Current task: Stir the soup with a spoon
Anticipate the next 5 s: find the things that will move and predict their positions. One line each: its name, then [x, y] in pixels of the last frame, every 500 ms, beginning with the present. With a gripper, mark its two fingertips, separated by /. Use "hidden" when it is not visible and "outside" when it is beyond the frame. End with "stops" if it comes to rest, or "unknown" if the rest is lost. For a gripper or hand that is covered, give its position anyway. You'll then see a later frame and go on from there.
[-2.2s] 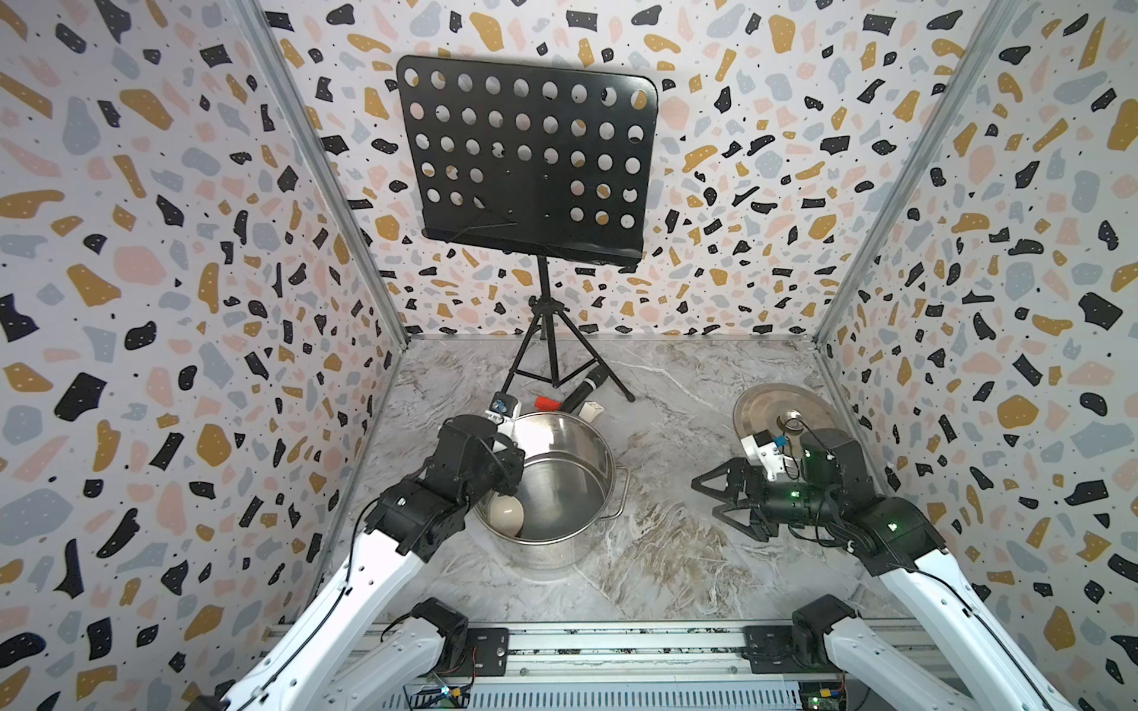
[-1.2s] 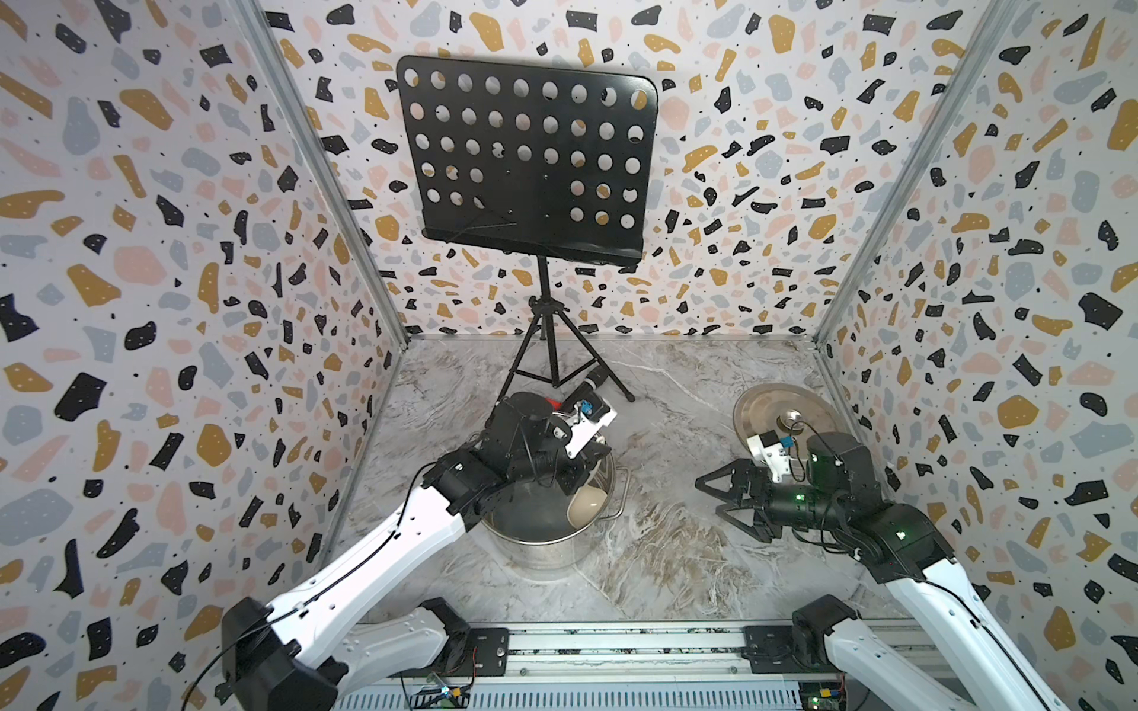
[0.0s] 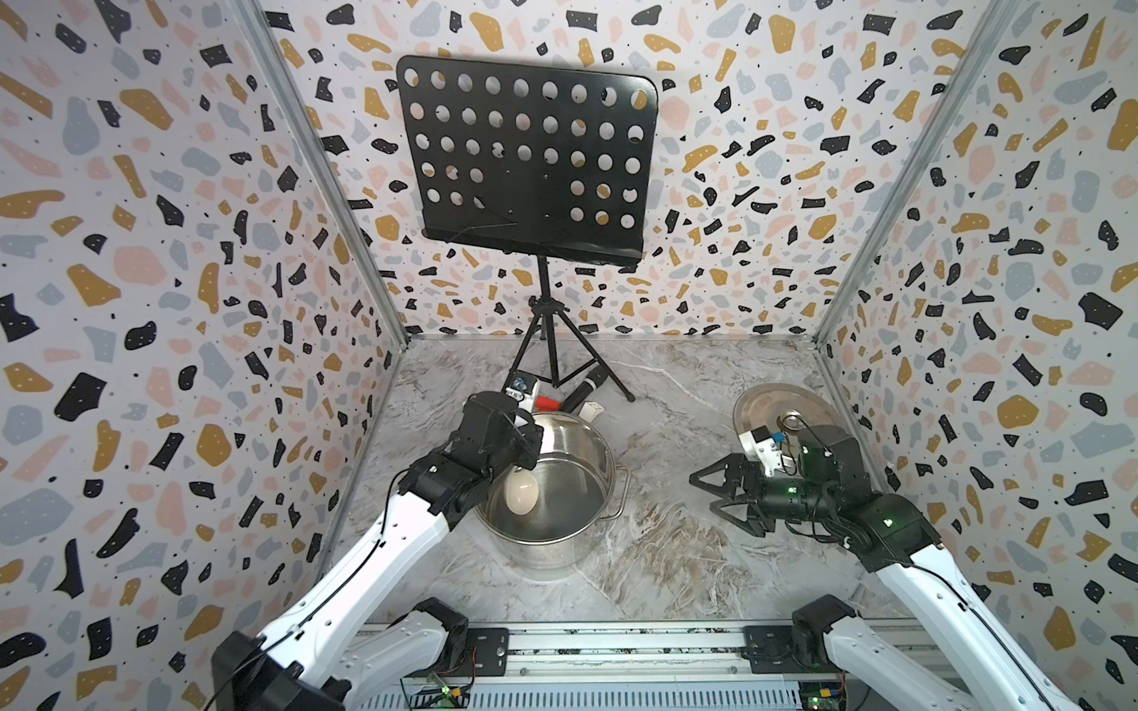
cream serving spoon: [523, 475] [581, 481] [549, 517] [511, 502] [526, 469] [581, 491] [528, 523] [521, 482] [553, 459] [571, 494] [525, 511]
robot's left gripper: [529, 422]/[532, 423] [610, 432]/[612, 434] [576, 491]/[578, 493] [508, 456]/[511, 457] [539, 413]/[542, 414] [603, 442]/[605, 444] [552, 485]/[554, 488] [508, 433]/[511, 434] [573, 401]/[575, 402] [605, 456]/[607, 458] [537, 476]/[539, 478]

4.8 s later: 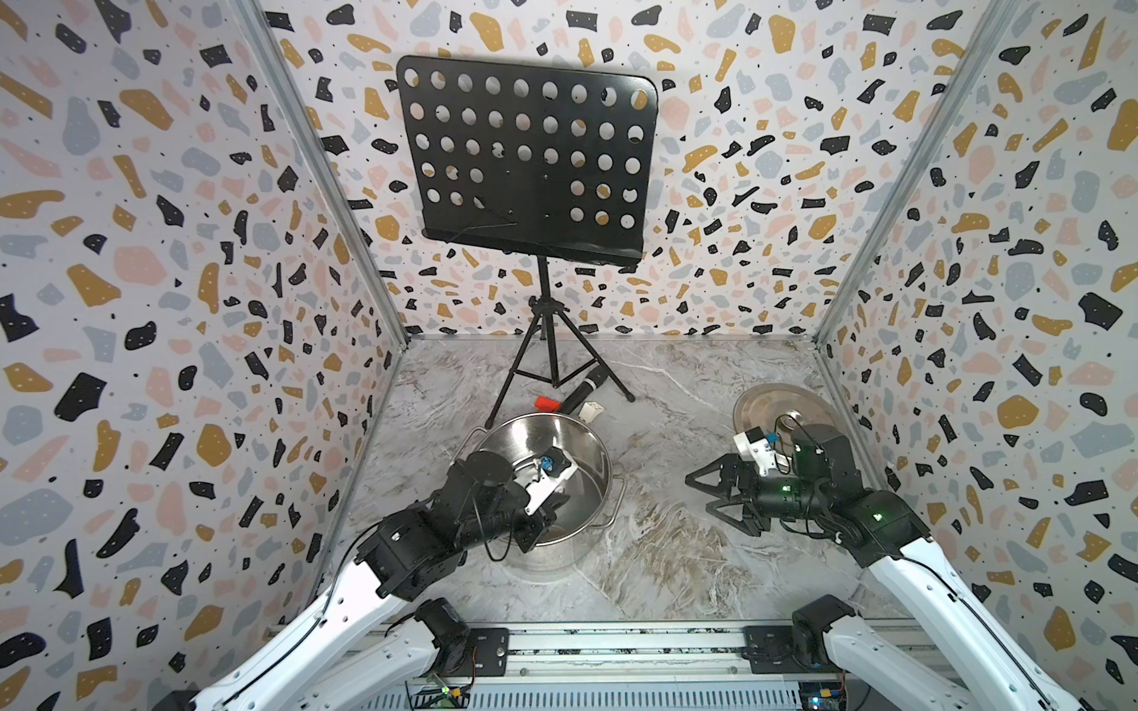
cream serving spoon: [537, 521] [500, 491] [546, 459] [580, 492] [525, 517] [509, 487] [552, 473] [567, 492] [530, 507] [504, 485] [544, 471]
robot's left gripper: [564, 494]/[566, 496] [507, 435]/[510, 436] [561, 403]/[563, 404] [603, 447]/[605, 449] [542, 480]/[545, 482] [517, 436]/[520, 437] [565, 410]/[567, 411] [598, 445]/[600, 447] [546, 481]/[549, 483] [509, 432]/[512, 433] [561, 417]/[563, 419]

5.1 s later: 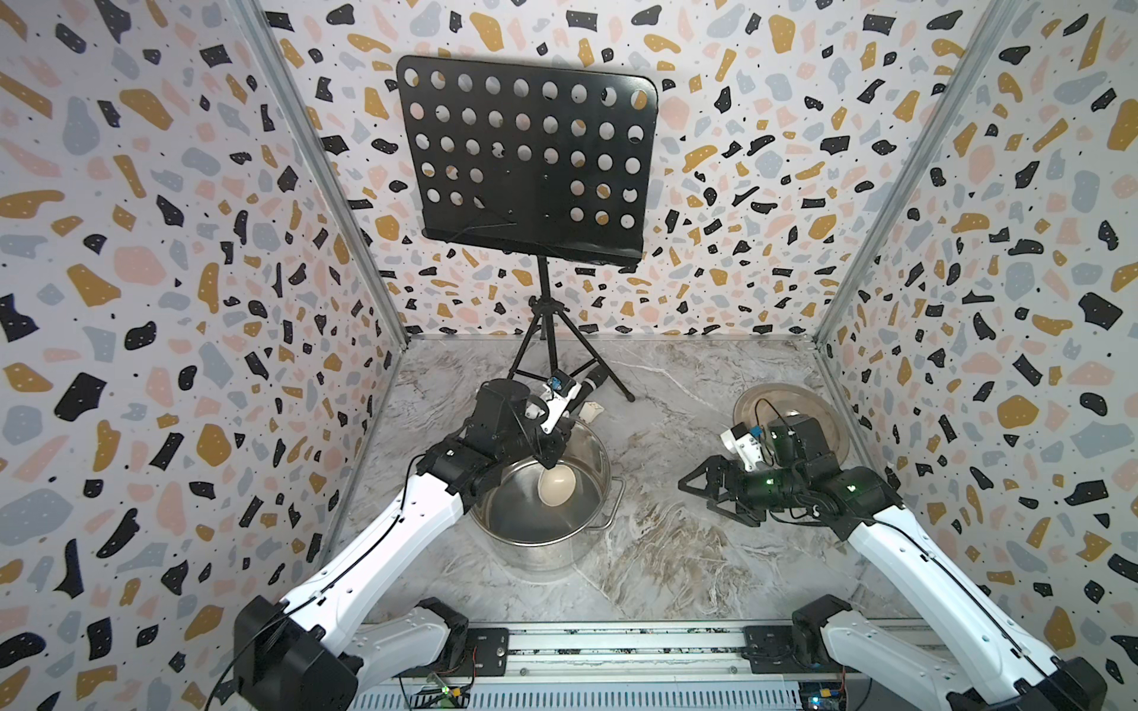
cream serving spoon: [555, 469] [556, 491] [519, 504] [518, 473] [563, 474] [546, 511] [514, 499] [539, 451] [558, 489] [541, 518] [509, 485]
robot's left gripper: [571, 422]/[573, 423] [581, 473]/[582, 476] [526, 476]/[529, 478] [524, 420]/[527, 421] [598, 423]/[600, 425] [569, 487]/[571, 489] [511, 450]/[513, 451] [554, 394]/[556, 395] [612, 440]/[614, 442] [564, 493]/[566, 495] [513, 433]/[516, 434]
robot's right gripper: [679, 483]/[704, 503] [686, 481]/[711, 500] [692, 485]/[717, 503] stops

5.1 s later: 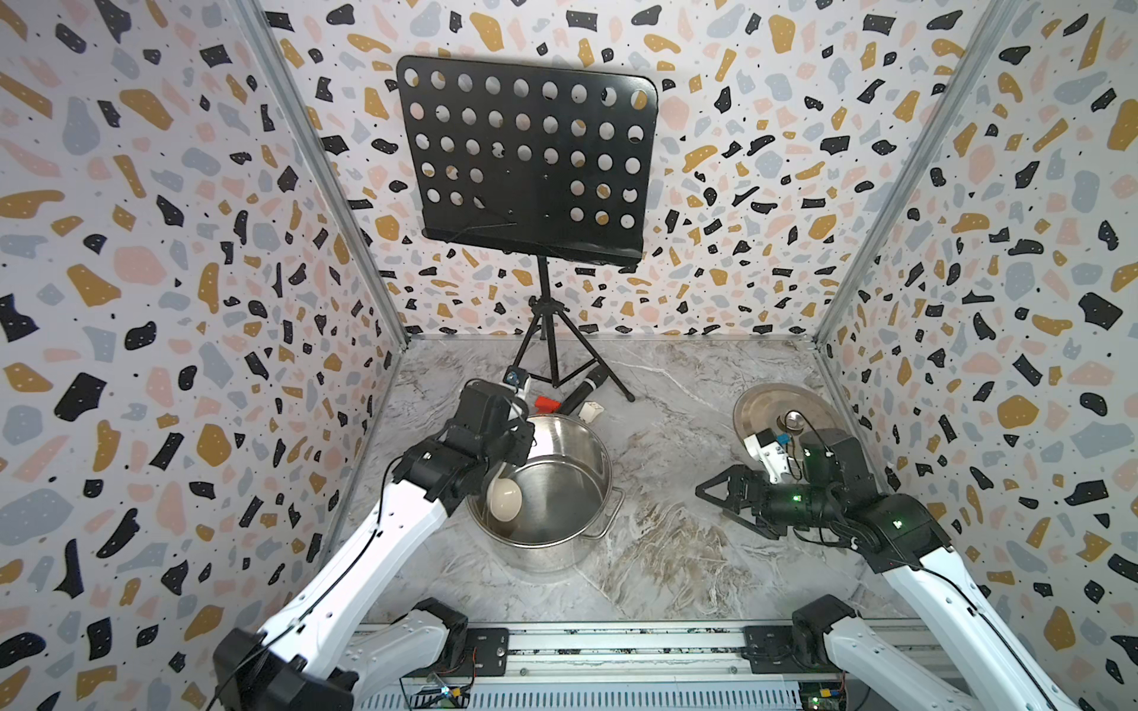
cream serving spoon: [505, 480] [554, 460] [574, 489] [534, 507] [546, 451] [576, 418] [587, 414] [597, 414] [662, 407] [682, 455] [672, 484]
robot's left gripper: [517, 423]/[520, 424] [574, 404]/[576, 405] [606, 452]/[608, 454] [547, 476]/[549, 478] [557, 449]/[558, 452] [586, 467]/[586, 470] [594, 473]/[594, 475] [598, 477]/[598, 480] [550, 397]/[585, 456] [451, 417]/[509, 427] [433, 431]/[492, 432]
robot's right gripper: [696, 489]/[720, 509] [701, 492]/[724, 511] [701, 492]/[724, 510] [699, 491]/[723, 511] [695, 469]/[713, 489] [671, 414]/[672, 436] [599, 412]/[604, 426] [581, 416]/[582, 417] [667, 397]/[668, 398] [672, 480]/[673, 481] [664, 484]/[665, 485]

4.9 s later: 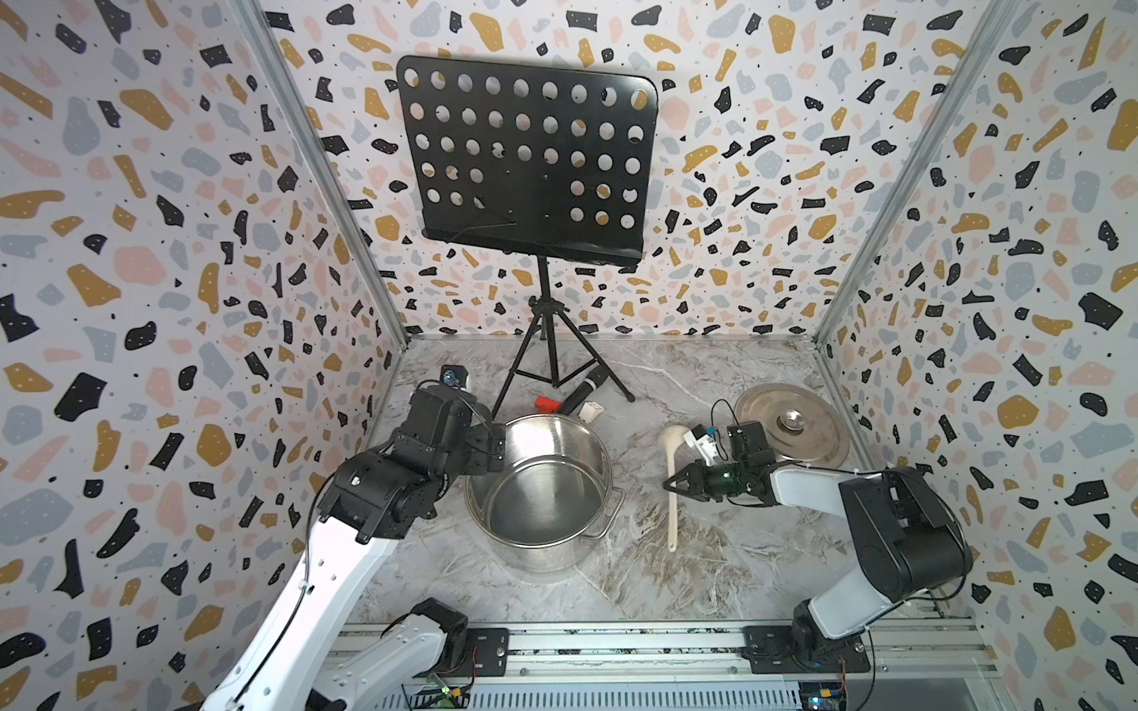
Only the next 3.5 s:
robot's left gripper: [436, 431]/[496, 433] [436, 434]/[493, 433] [392, 424]/[445, 407] [404, 471]/[449, 450] [430, 451]/[475, 441] [435, 446]/[480, 438] [447, 444]/[491, 441] [451, 441]/[496, 440]
robot's right gripper: [664, 483]/[666, 484] [664, 491]/[671, 494] [689, 482]/[720, 487] [757, 431]/[803, 432] [757, 440]/[801, 442] [748, 438]/[791, 438] stops

